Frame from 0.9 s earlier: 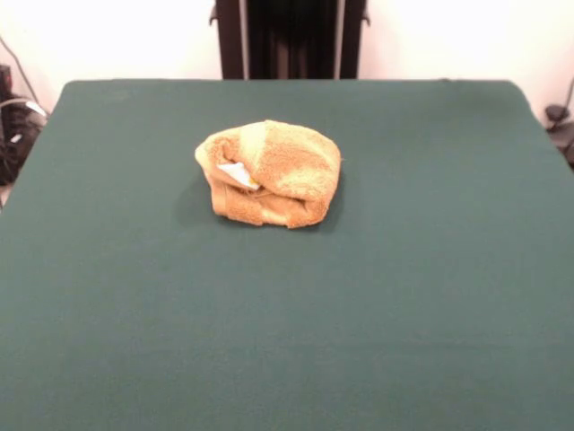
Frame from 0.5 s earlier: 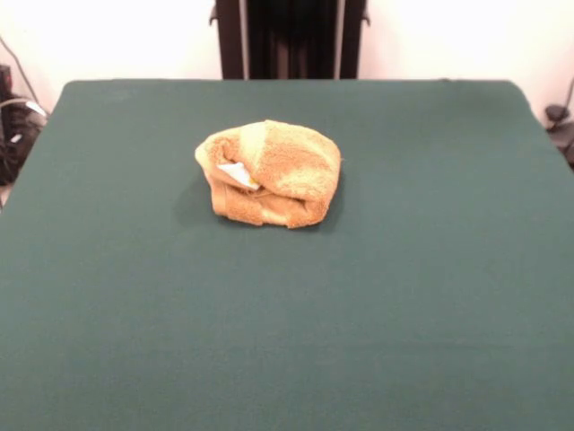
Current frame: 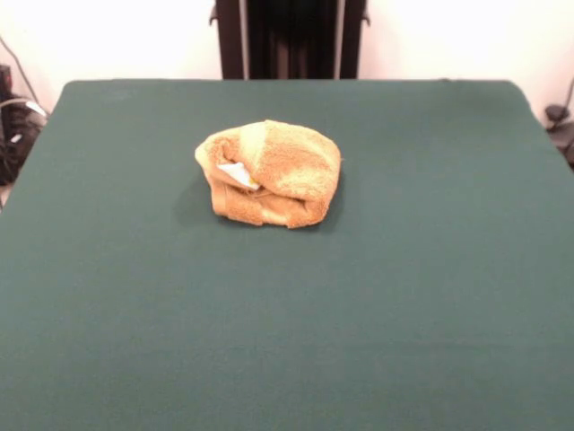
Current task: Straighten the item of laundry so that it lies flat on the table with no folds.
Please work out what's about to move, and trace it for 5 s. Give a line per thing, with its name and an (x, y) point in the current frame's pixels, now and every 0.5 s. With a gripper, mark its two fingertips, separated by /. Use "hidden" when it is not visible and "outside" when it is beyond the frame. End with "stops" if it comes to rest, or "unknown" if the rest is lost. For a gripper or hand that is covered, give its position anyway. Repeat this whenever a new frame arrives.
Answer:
gripper: outside outside outside outside/(548, 1) (564, 16)/(540, 17) (568, 14)/(543, 15) (565, 20)/(540, 21) (538, 38)/(512, 37) (514, 46)/(488, 45) (506, 48)/(480, 46) (507, 48)/(481, 46)

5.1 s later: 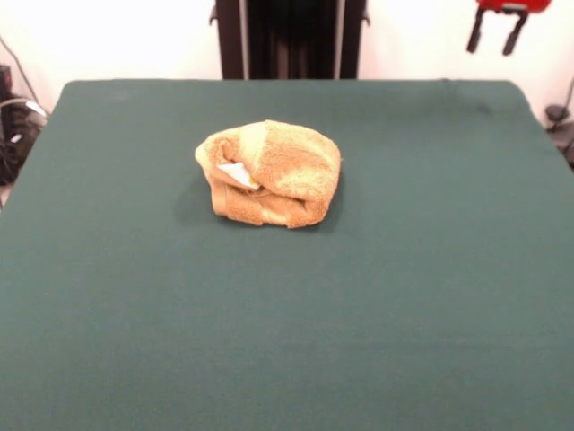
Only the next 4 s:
gripper: (506, 49)/(479, 46) (497, 52)/(470, 49) (495, 52)/(468, 50) (482, 57)/(454, 54) (472, 60)/(444, 57) (462, 65)/(435, 63) (447, 69)/(421, 66) (435, 70)/(409, 67) (434, 73)/(407, 71)

